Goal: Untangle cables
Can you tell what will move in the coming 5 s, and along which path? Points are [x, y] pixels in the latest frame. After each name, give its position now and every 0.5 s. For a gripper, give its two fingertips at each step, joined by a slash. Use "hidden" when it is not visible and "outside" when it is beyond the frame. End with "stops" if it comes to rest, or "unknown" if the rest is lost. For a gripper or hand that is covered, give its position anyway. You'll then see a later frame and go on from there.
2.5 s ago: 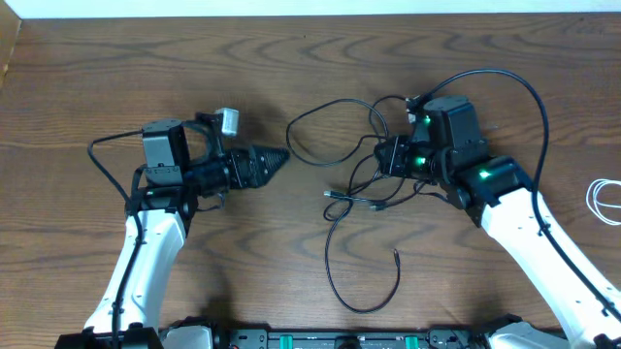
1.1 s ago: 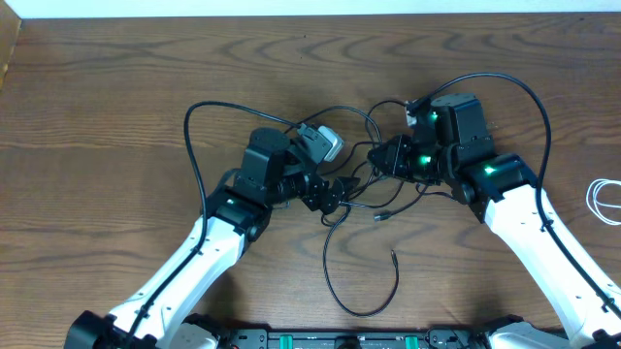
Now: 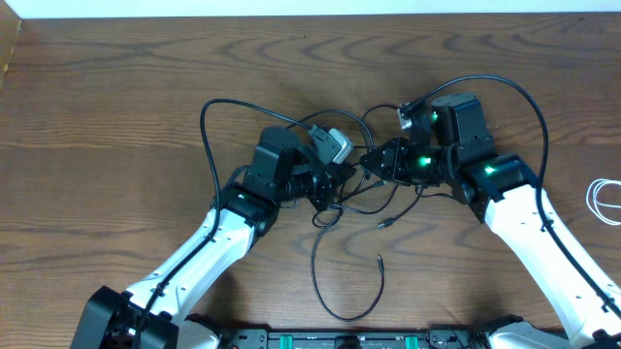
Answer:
long black cable: [336, 197] [330, 194] [327, 189] [324, 185] [316, 176] [321, 187] [325, 194] stops
short black cable: [393, 168] [391, 164] [385, 161] [375, 160] [370, 156] [375, 162] stops
robot's left gripper: [353, 168]/[355, 170] [344, 159]/[345, 160] [330, 148]/[331, 148] [331, 143]/[332, 144] [312, 134]/[314, 135] [327, 156]/[328, 157] [337, 165]/[338, 166] stops
robot's right gripper: [361, 161]/[364, 162] [366, 162]/[381, 167] [369, 163]/[393, 169] [335, 181]/[358, 174] [346, 175]/[369, 172] [369, 151]/[384, 162] [348, 132]/[362, 151] [345, 129]/[355, 151] [341, 112]/[351, 140] [330, 133]/[334, 142] [332, 135]/[334, 139]

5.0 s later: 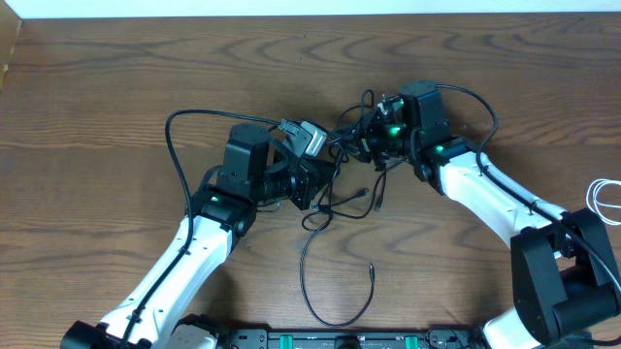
long black cable: [325, 195] [325, 195] [313, 193] [285, 187] [277, 188] [271, 186] [266, 189] stops
short black cable: [373, 161] [370, 169] [391, 177] [446, 189] [423, 192] [422, 185] [442, 181] stops
robot's left gripper: [337, 169]/[338, 170] [337, 169]/[338, 170] [323, 176]/[325, 177] [262, 158]/[263, 157] [239, 162]/[241, 162] [239, 167]/[240, 166] stops
robot's right gripper: [332, 135]/[334, 139] [335, 135]/[335, 135] [371, 157]/[371, 157] [433, 175]/[433, 175] [398, 155]/[398, 155] [409, 166]/[409, 166] [442, 182]/[448, 184] [429, 174]/[469, 192] [446, 184]/[489, 202] [437, 176]/[478, 195] [435, 186]/[478, 201]

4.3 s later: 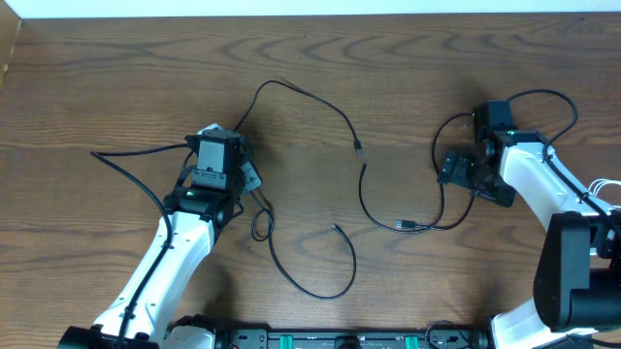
long black cable: [266, 189] [266, 189] [266, 189] [266, 189] [266, 189] [266, 189] [266, 189] [266, 189] [266, 189] [266, 189] [290, 182]
short black cable: [443, 180] [443, 180] [443, 180] [463, 155] [483, 130] [527, 121] [534, 121] [543, 114] [556, 106] [568, 97] [572, 99]
robot's right gripper: [446, 177]/[489, 194] [429, 181]/[470, 198] [437, 191]/[475, 204] [447, 190]/[447, 190] [485, 126]/[485, 126] [582, 93]/[583, 94] [520, 138]/[550, 159] [540, 144]/[541, 145] [548, 108]/[548, 108] [587, 103]/[587, 103] [596, 110]/outside

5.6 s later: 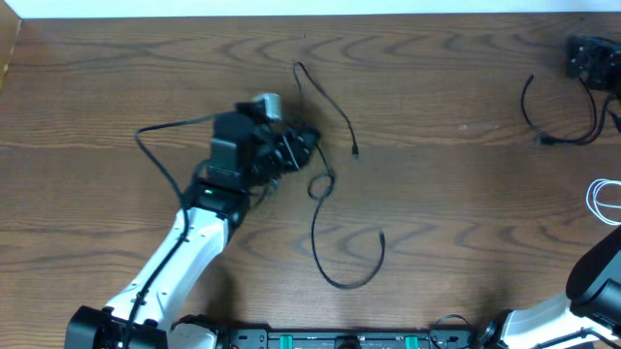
long black cable: [318, 174] [311, 173] [304, 172] [304, 172] [304, 172] [301, 175] [299, 177] [290, 190] [290, 191] [290, 192] [295, 184]
robot's left gripper: [309, 137]/[322, 135] [317, 183]/[341, 183] [276, 151]/[311, 149] [182, 181]/[224, 161] [178, 192]/[221, 171] [183, 195]/[224, 174] [186, 197]/[227, 176] [186, 203]/[227, 183] [186, 205]/[227, 184] [186, 205]/[227, 184] [185, 211]/[227, 190]
robot's right gripper: [569, 36]/[615, 41] [472, 39]/[510, 34] [384, 81]/[419, 71] [314, 146]/[347, 129] [288, 162]/[319, 140] [270, 178]/[299, 153] [270, 178]/[295, 158] [283, 170]/[291, 165] [267, 190]/[300, 166] [273, 186]/[285, 179] [298, 170]/[298, 170]

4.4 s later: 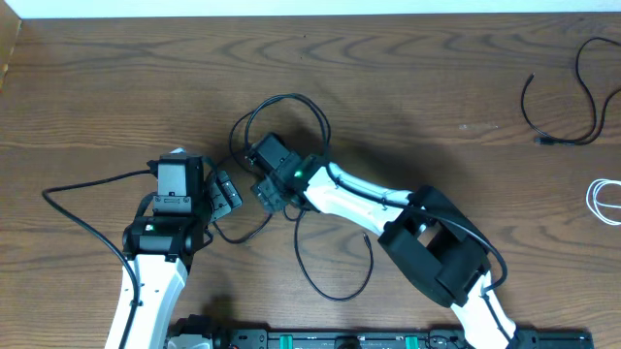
long black cable: [289, 194] [294, 186] [319, 177] [348, 168] [360, 164] [360, 164] [360, 164] [360, 164] [360, 165] [354, 172] [347, 180]
robot's right gripper: [264, 194]/[289, 176] [289, 175]/[289, 175] [348, 151]/[348, 151] [355, 153]/[396, 151] [353, 153]/[395, 151] [383, 113]/[425, 125] [398, 118]/[430, 133] [411, 131]/[415, 133] [419, 125]/[419, 125] [428, 132]/[428, 132] [399, 169]/[400, 170]

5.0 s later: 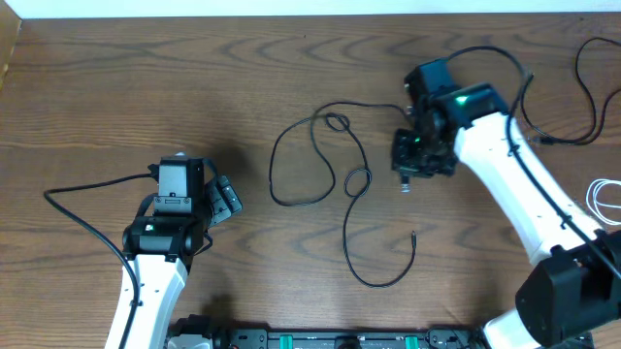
long black cable: [347, 180] [346, 180] [344, 180] [341, 179] [345, 172] [378, 148] [410, 123] [435, 102] stops
robot's right gripper: [399, 169]/[400, 170] [352, 194]/[356, 194] [337, 197]/[372, 200] [355, 180]/[373, 184] [369, 173]/[369, 173] [444, 72]/[444, 72] [496, 39]/[496, 39] [460, 73]/[462, 73] [465, 72]/[502, 76] [531, 101]/[531, 101] [525, 114]/[525, 114]

